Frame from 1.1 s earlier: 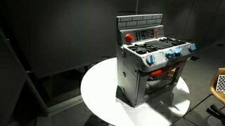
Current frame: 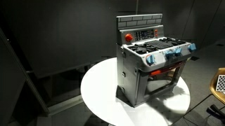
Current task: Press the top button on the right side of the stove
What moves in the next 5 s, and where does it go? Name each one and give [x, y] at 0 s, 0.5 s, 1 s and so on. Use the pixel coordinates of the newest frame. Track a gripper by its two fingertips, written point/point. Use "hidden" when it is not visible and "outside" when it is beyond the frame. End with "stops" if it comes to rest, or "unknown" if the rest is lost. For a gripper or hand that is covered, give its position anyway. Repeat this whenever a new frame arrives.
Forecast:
robot gripper: outside [221, 24]/[224, 24] [206, 23]/[216, 24] [186, 23]/[203, 23] [175, 25]/[191, 27] [167, 29]/[182, 31] [162, 30]/[176, 32] [156, 32]/[171, 34] [156, 32]/[170, 34] [158, 32]/[173, 33] [169, 31]/[184, 31]

